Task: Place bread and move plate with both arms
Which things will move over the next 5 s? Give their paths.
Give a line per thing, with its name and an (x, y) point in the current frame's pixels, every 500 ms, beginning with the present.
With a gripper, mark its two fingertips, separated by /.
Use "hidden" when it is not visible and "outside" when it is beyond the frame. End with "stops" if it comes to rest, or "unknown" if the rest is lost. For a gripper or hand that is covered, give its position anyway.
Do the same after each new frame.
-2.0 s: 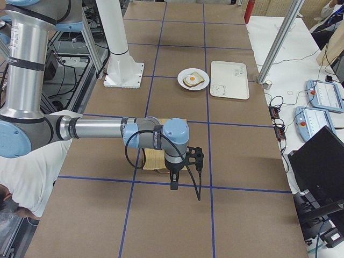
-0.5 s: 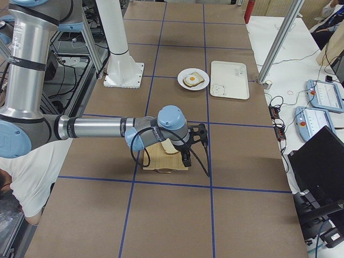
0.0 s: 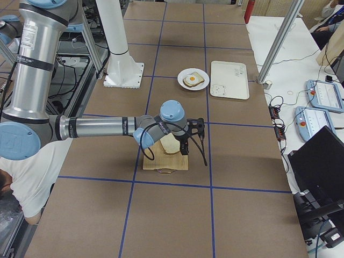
plain bread slice: (170, 144) (170, 144) (170, 144) (171, 144) (171, 144) (171, 142) (171, 141) (173, 133) (183, 122) (197, 110) (200, 92)
robot's right gripper: (185, 134)/(185, 150) (181, 139)/(179, 152) (173, 148)/(172, 159) (172, 148)/(171, 157) (171, 147)/(170, 156) (171, 149)/(170, 154) (170, 149)/(170, 149) (171, 143)/(171, 144) (177, 134)/(177, 134) (195, 114)/(195, 114) (205, 87)/(205, 88)

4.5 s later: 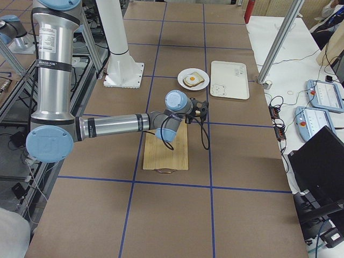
plain bread slice: (197, 110) (200, 92) (203, 74) (201, 73) (199, 76) (196, 77) stops
robot's left gripper: outside outside outside outside outside outside outside outside outside outside (207, 7)/(205, 9)
robot's right gripper: (195, 114)/(195, 114) (205, 87)/(205, 88) (198, 69)/(198, 69) (197, 73)/(197, 73) (192, 74)/(191, 75) (188, 75)/(188, 75) (189, 77)/(188, 78) (188, 72)/(182, 79) (195, 71)/(190, 80) (214, 90)/(216, 99) (215, 125)/(222, 139)

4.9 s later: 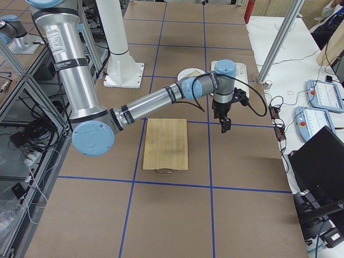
robot's left gripper: (208, 4)/(205, 6) (201, 26)/(201, 25) (195, 47)/(196, 47) (190, 60)/(191, 59) (186, 67)/(187, 66) (186, 70)/(187, 69) (187, 71)/(188, 71) stops
robot's right gripper: (217, 118)/(224, 131) (197, 152)/(202, 170) (190, 161)/(194, 180) stops

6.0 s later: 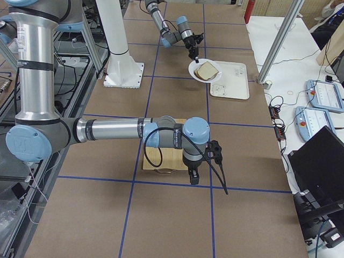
plain bread slice: (207, 70) (228, 72) (232, 74) stops
white round plate: (205, 70) (225, 72) (229, 74) stops
toast with fried egg: (205, 71) (225, 73) (230, 75) stops
robot's left gripper: (202, 62)/(202, 62) (216, 65)/(216, 65) (222, 69)/(223, 69) (221, 69)/(222, 69) (213, 65)/(218, 62) (207, 58)/(210, 57) (207, 39)/(206, 43) (212, 14)/(208, 20) outside/(203, 2) outside outside

